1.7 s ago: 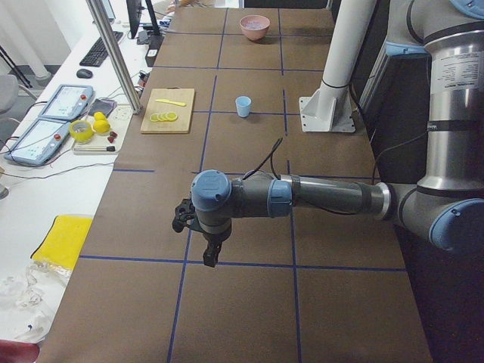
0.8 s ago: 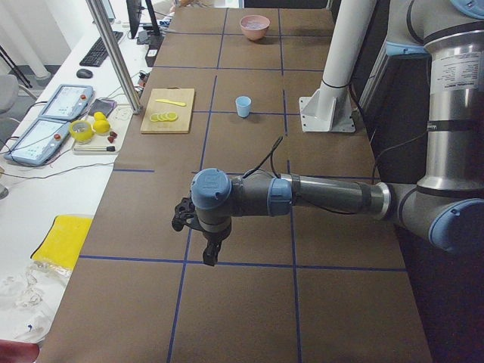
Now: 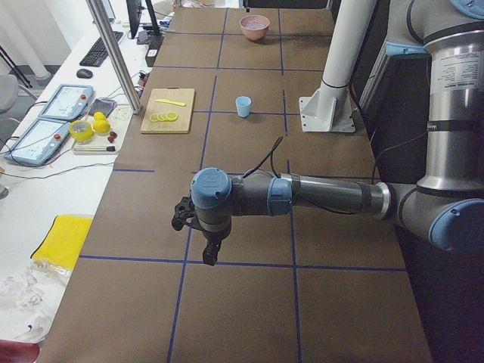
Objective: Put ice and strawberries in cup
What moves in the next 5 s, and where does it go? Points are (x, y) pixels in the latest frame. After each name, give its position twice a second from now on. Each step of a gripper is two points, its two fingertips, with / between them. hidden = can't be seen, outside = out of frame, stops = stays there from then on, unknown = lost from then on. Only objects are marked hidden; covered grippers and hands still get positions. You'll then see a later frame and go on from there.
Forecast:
clear ice cube: (250, 25) (250, 25) (250, 25) (250, 25) (250, 24) (247, 23) (240, 19) (236, 30) (239, 54) (241, 77) (244, 92)
right gripper: (247, 12)/(249, 11) (249, 18)/(251, 18) (250, 23)/(252, 22) (250, 23)/(251, 22) (249, 23)/(251, 23) (247, 22)/(248, 22) (239, 18)/(241, 18) (235, 29)/(237, 28) (238, 53)/(240, 53) (241, 77)/(242, 76) (243, 92)/(244, 91)

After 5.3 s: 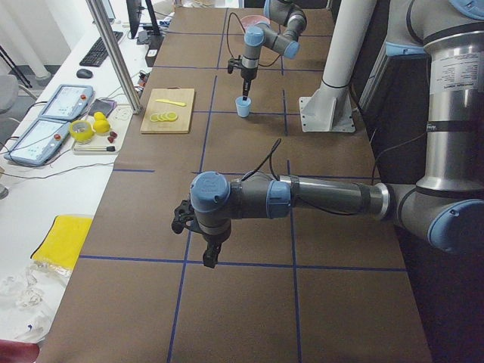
right gripper: (244, 101)/(246, 100) (244, 102)/(246, 101) (242, 86)/(244, 85) (240, 68)/(241, 67) (243, 50)/(245, 49) (250, 32)/(252, 31) (256, 21)/(258, 20) (258, 22)/(259, 21) stops

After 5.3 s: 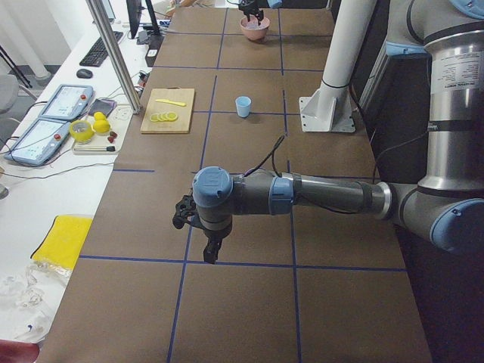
clear ice cube: (256, 26) (256, 26) (256, 26) (256, 26) (256, 24) (251, 24) (243, 36) (242, 58) (242, 77) (243, 93) hidden
right gripper: (259, 25)/(260, 24) (257, 25)/(260, 25) (256, 25)/(259, 26) (254, 26)/(259, 26) (253, 24)/(257, 25) (249, 23)/(252, 24) (242, 36)/(244, 35) (241, 58)/(243, 58) (241, 76)/(243, 75) (242, 93)/(243, 92) (241, 99)/(242, 99)

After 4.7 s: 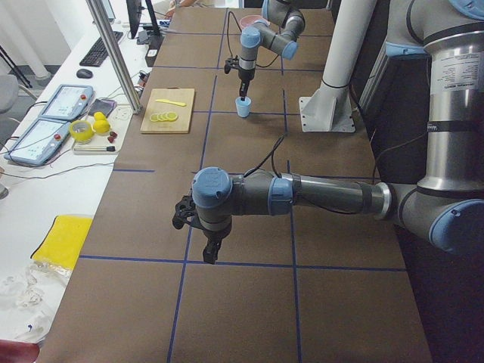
right gripper: (242, 101)/(244, 100) (240, 98)/(242, 97) (238, 96)/(240, 95) (237, 86)/(239, 85) (239, 50)/(241, 48) (241, 27)/(243, 27) (249, 21)/(251, 20) (253, 22)/(254, 21) stops

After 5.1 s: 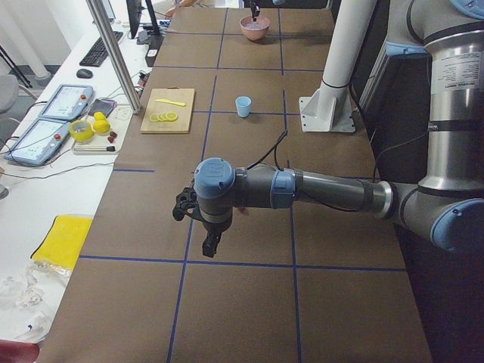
clear ice cube: (255, 23) (248, 32) (241, 40) (234, 49) (238, 67) (242, 86) (245, 97) hidden hidden hidden hidden
right gripper: (253, 21)/(256, 21) (247, 30)/(249, 30) (240, 39)/(242, 39) (234, 49)/(236, 48) (238, 67)/(239, 66) (242, 85)/(243, 85) (244, 97)/(246, 96) (244, 98)/(246, 97) (244, 100)/(246, 99) (234, 86)/(236, 85) (226, 67)/(228, 67)

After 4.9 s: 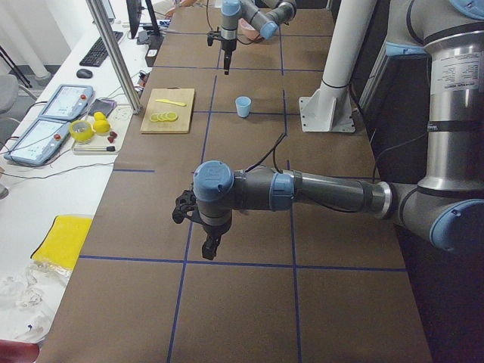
left gripper: (207, 259)/(209, 256) (202, 255)/(204, 252) (198, 251)/(200, 248) (200, 243)/(202, 240) (204, 233)/(206, 230) (211, 224)/(213, 221) (224, 221)/(226, 218) (234, 218)/(235, 215) (237, 216)/(238, 213) (238, 214)/(239, 211) (239, 213)/(240, 210)
right gripper: (225, 75)/(228, 74) (227, 46)/(229, 45) (229, 16)/(230, 16) outside outside outside outside outside outside outside outside

